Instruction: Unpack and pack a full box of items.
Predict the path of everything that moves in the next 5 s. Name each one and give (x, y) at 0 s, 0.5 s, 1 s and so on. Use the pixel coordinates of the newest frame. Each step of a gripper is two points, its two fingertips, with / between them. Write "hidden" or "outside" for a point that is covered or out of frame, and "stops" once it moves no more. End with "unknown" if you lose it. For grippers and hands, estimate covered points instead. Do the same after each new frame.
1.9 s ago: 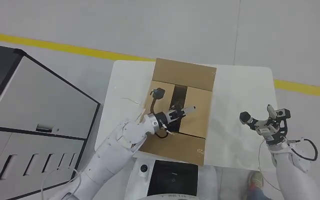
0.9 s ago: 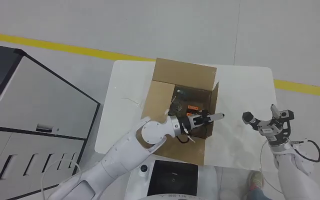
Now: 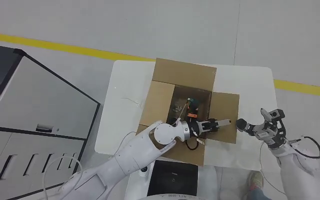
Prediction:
cardboard box: (178, 110) (178, 110) (178, 110) (180, 108) (183, 106) (188, 106) (188, 106) (186, 106) stops
robot's left gripper: (217, 124)/(231, 121) (215, 124)/(229, 120) (215, 123)/(229, 119) (211, 117)/(223, 112) (204, 117)/(215, 111) (202, 117)/(212, 112) (197, 113)/(206, 107) (185, 102)/(189, 95) (171, 101)/(169, 94) (166, 104)/(163, 97) (165, 105)/(161, 98)
robot's right gripper: (264, 108)/(236, 121) (252, 124)/(233, 131) (234, 133)/(227, 137) (233, 125)/(232, 125) (237, 118)/(236, 118) (245, 117)/(245, 117) (302, 92)/(273, 97) (259, 100)/(242, 105) (231, 109)/(231, 109) (224, 110)/(224, 111) (250, 83)/(250, 83)

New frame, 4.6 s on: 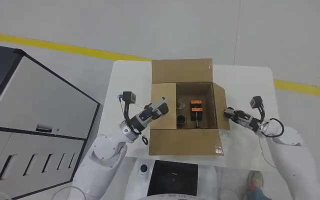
robot's left gripper: (166, 104)/(162, 98) (164, 105)/(160, 98) (152, 109)/(139, 101) (139, 96)/(119, 89) (132, 100)/(112, 94) (135, 105)/(116, 101) (151, 116)/(137, 121) (168, 130)/(163, 136) (154, 115)/(150, 113) (139, 105)/(137, 102) (138, 98)/(150, 99)
robot's right gripper: (224, 109)/(224, 109) (249, 79)/(249, 80) (190, 96)/(190, 97) (183, 96)/(185, 104) (172, 96)/(180, 109) (163, 90)/(169, 100) (152, 85)/(157, 95) (151, 82)/(156, 94) (153, 82)/(157, 94) (190, 88)/(187, 99) (235, 99)/(224, 109)

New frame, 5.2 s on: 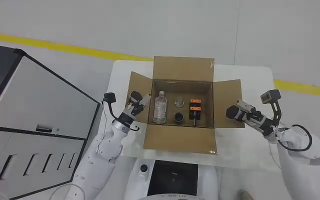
robot's left gripper: (138, 93)/(150, 95) (130, 89)/(148, 90) (130, 99)/(149, 98) (141, 110)/(158, 107) (145, 108)/(161, 106) (133, 99)/(148, 96) (153, 95)/(155, 88) (126, 85)/(122, 78) (117, 86)/(105, 78) stops
robot's right gripper: (239, 101)/(227, 110) (240, 97)/(231, 109) (232, 101)/(227, 114) (222, 100)/(216, 114) (222, 99)/(215, 113) (239, 98)/(229, 111) (247, 93)/(233, 104) (192, 77)/(196, 93) (172, 83)/(181, 98) (160, 98)/(173, 104) (158, 100)/(180, 107)

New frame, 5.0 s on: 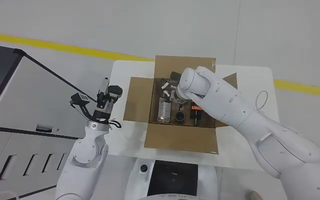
robot's left gripper: (117, 86)/(105, 78) (117, 86)/(105, 78) (117, 86)/(105, 78) (117, 86)/(105, 78) (100, 81)/(91, 75) (74, 80)/(66, 71) (64, 82)/(55, 71) (79, 78)/(72, 67) (81, 82)/(75, 71) stops
robot's right gripper: (158, 100)/(180, 107) (156, 99)/(180, 106) (151, 95)/(173, 101) (128, 83)/(155, 92) (129, 81)/(156, 91) (125, 66)/(155, 75) (134, 78)/(162, 86) (158, 89)/(185, 96) (172, 89)/(202, 93) (169, 92)/(199, 95) (166, 94)/(195, 97)

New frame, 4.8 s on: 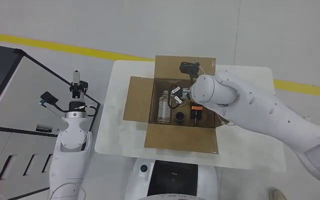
robot's right gripper: (166, 94)/(195, 97) (166, 94)/(195, 97) (163, 104)/(184, 104) (160, 104)/(175, 103) (158, 104)/(171, 103) (154, 105)/(172, 104) (157, 108)/(172, 107) (157, 110)/(172, 109) (156, 108)/(171, 107) (154, 103)/(167, 102) (156, 102)/(167, 101)

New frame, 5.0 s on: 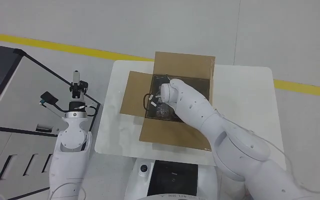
clear plastic water bottle: (163, 102) (161, 102) (161, 103) (162, 104) (164, 105) (164, 105) (162, 104) (163, 104) (165, 105) (168, 105) (169, 105)
robot's right gripper: (156, 102)/(167, 101) (157, 101)/(166, 100) (161, 106)/(167, 106) (153, 105)/(173, 105) (157, 106)/(169, 106) (153, 106)/(172, 105) (151, 106)/(175, 105) (151, 106)/(175, 105) (157, 105)/(171, 104) (159, 107)/(176, 106) (161, 108)/(177, 107)

